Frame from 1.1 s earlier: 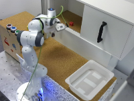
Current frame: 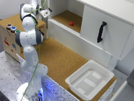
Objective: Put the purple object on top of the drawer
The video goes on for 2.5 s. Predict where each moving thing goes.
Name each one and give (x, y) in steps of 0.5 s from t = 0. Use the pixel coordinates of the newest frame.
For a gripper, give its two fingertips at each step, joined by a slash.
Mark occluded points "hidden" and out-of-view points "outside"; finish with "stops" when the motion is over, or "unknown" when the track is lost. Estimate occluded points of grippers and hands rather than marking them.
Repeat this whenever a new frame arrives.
gripper: (37, 21)/(35, 22) (35, 21)/(33, 22) (35, 18)/(32, 21) (35, 15)/(31, 19) (35, 14)/(31, 18) (35, 16)/(31, 20)

